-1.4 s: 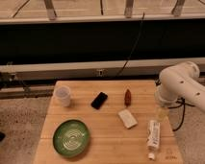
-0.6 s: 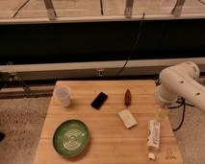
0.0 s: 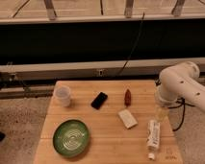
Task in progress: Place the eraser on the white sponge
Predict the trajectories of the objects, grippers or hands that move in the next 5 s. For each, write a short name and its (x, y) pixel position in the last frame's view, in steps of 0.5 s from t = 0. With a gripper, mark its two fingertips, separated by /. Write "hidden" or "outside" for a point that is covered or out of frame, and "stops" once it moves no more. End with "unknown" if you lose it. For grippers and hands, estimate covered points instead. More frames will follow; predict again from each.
robot's right gripper: (158, 119)/(152, 95) (151, 113)/(144, 91) (145, 109)/(138, 87) (135, 105)/(127, 85) (131, 103)/(120, 84) (128, 103)/(116, 84) (124, 102)/(112, 85) (121, 101)/(108, 85) (118, 100)/(105, 86) (115, 100)/(101, 87) (112, 101)/(98, 89)

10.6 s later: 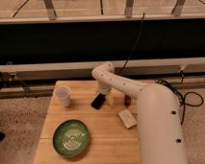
black eraser: (99, 100) (99, 100) (99, 100) (99, 100) (99, 100) (99, 100) (99, 100) (99, 101) (100, 102) (100, 103) (104, 102)
robot's right gripper: (110, 103)/(95, 93) (110, 103)/(96, 93) (110, 102)/(96, 93) (111, 102)/(96, 93) (111, 102)/(97, 93) (111, 102)/(97, 93) (111, 102)/(97, 93) (111, 102)/(97, 93) (111, 102)/(97, 93) (108, 100)/(101, 96) (109, 96)/(108, 96)

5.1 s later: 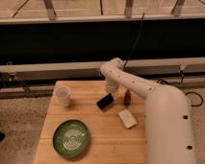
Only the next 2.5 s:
black eraser: (105, 102) (110, 101) (114, 103) (118, 106) (122, 109) (126, 112)
robot's right gripper: (110, 96)/(109, 95) (115, 95)/(114, 95) (119, 97)/(118, 96) (123, 99)/(122, 99) (127, 103)/(126, 102) (131, 106)/(130, 105)

